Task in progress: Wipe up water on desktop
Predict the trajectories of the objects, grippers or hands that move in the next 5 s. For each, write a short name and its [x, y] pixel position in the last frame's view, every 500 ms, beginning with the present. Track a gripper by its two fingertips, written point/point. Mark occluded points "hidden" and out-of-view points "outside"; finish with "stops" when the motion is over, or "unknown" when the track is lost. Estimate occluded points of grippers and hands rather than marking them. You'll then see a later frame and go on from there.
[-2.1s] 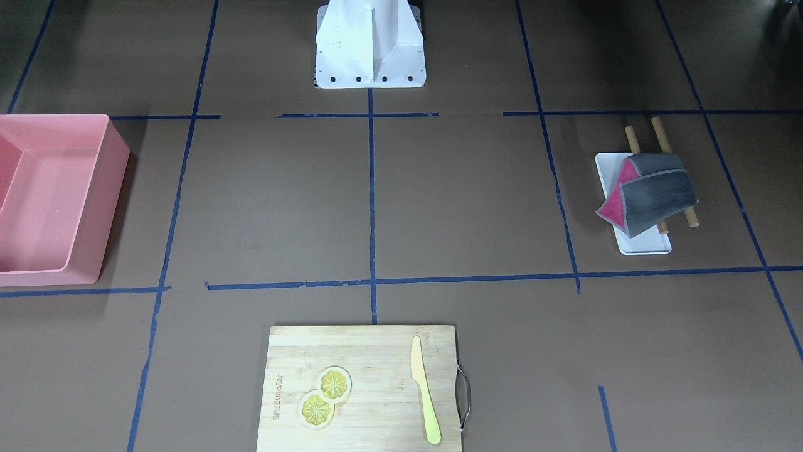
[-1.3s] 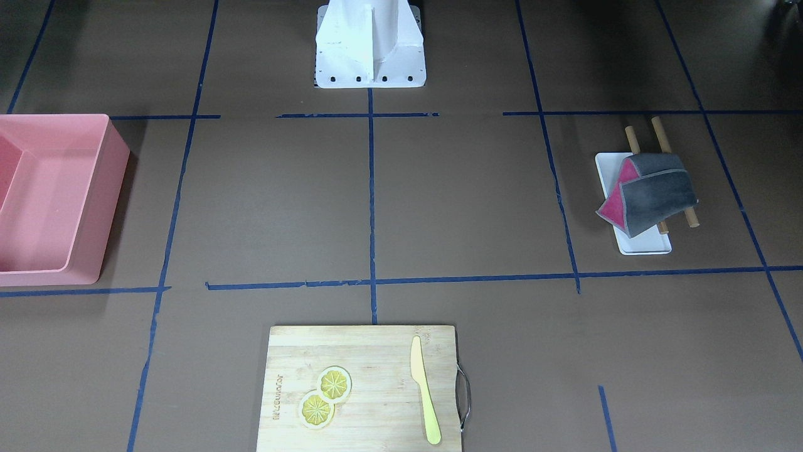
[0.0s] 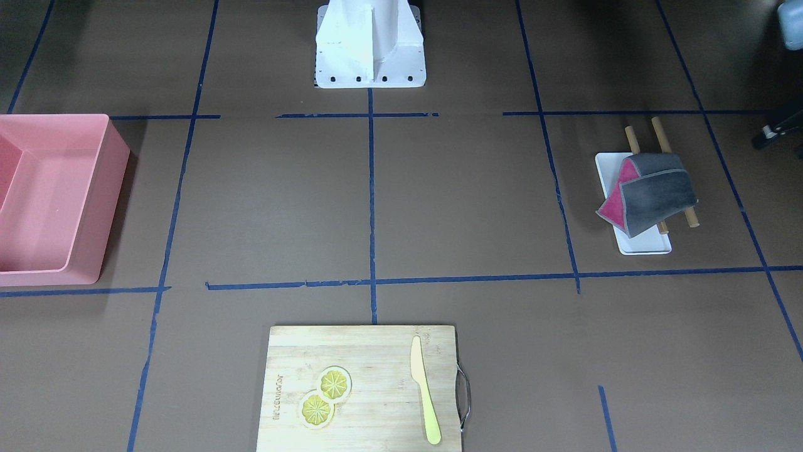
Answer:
grey and pink cloth: [649, 193] [649, 193] [649, 193] [649, 193] [649, 193] [651, 193] [658, 198] [666, 202] [633, 199] [586, 194] [540, 189]
robot's left gripper: [797, 155]/[757, 146] [735, 179]/[696, 174] [713, 191]/[677, 186] [702, 192]/[672, 187] [697, 192]/[672, 188] [688, 192]/[677, 190] [682, 190]/[682, 189] [692, 190]/[692, 190] [703, 183]/[702, 183] [674, 181]/[673, 181] [583, 173]/[582, 173]
robot's right gripper: outside outside outside outside outside outside outside outside outside [22, 197]/outside [198, 196]/[144, 221]

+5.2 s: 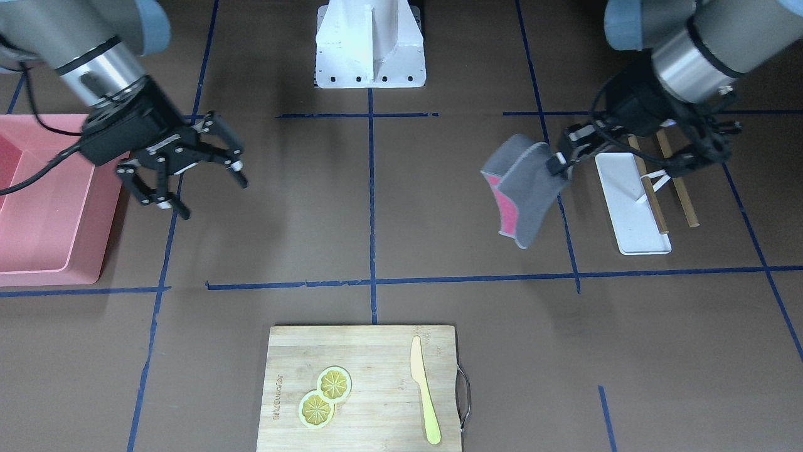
grey and pink cloth: [524, 187] [465, 193] [436, 181] [411, 168] [388, 156] [387, 155] [387, 155] [386, 154] [369, 153] [351, 151] [319, 153]
robot's left gripper: [552, 170]/[551, 170] [486, 176]/[485, 176] [442, 167]/[441, 167] [415, 152]/[414, 152] [401, 142]/[400, 142] [397, 138]/[396, 138] [396, 136]/[395, 136] [396, 135]/[394, 136] [425, 137]/[390, 138] [506, 167]/[464, 166] [617, 203]/[574, 198]
robot's right gripper: [242, 185]/[189, 214] [342, 140]/[296, 174] [376, 117]/[335, 151] [383, 112]/[344, 145] [386, 110]/[347, 143] [386, 112]/[349, 142] [378, 126]/[367, 135] [374, 127]/[372, 128] [373, 123]/[371, 125] [352, 124]/[351, 125] [314, 126]/[312, 127]

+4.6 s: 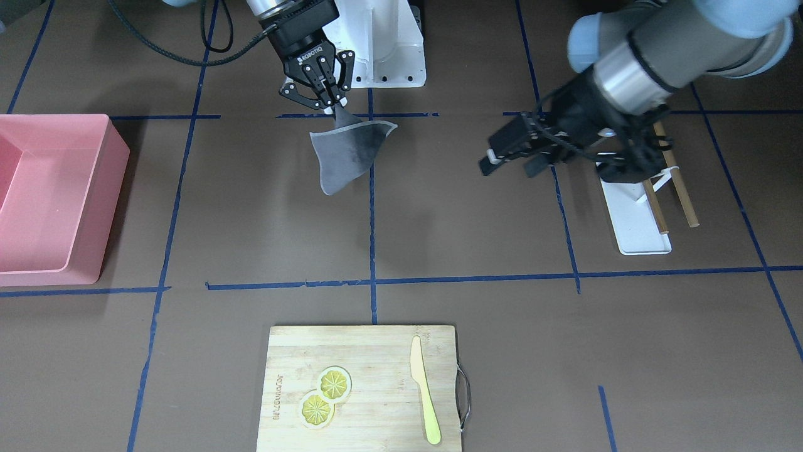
grey and pink cloth: [348, 151] [311, 154] [275, 158] [248, 175] [232, 206] [216, 238] [217, 249] [242, 230] [270, 181] [270, 173] [253, 188]
robot's left gripper: [525, 173]/[484, 171] [653, 213]/[606, 207] [774, 214]/[716, 211] outside/[761, 186] outside/[777, 176] outside/[778, 175] outside/[778, 175] outside/[780, 175] outside/[788, 175] outside/[796, 174] outside/[799, 168]
robot's right gripper: [345, 123]/[343, 124] [302, 127]/[300, 128] [255, 129]/[253, 130] [252, 145]/[250, 145] [244, 176]/[242, 176] [217, 238]/[215, 239] [200, 257]/[198, 258] [240, 221]/[238, 221] [276, 171]/[274, 171] [288, 144]/[287, 144] [271, 165]/[270, 165]

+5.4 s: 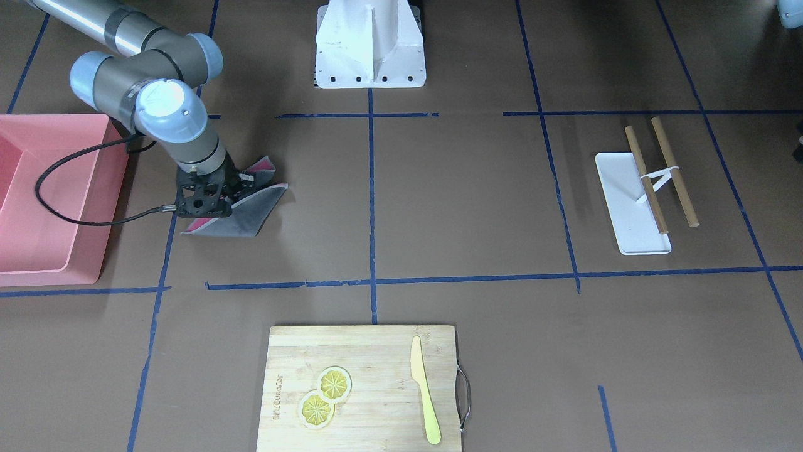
grey and pink cloth: [238, 202] [204, 204] [170, 206] [96, 171] [43, 155] [48, 186] [51, 212] stops
robot's left gripper: outside/[800, 160] outside/[800, 157] outside/[801, 156] outside/[800, 155] outside/[799, 154] outside/[798, 152] outside/[798, 147] outside outside stops
robot's right gripper: [238, 200]/[236, 200] [212, 224]/[210, 224] [166, 202]/[164, 202] [66, 135]/[63, 135] outside outside outside outside outside outside outside

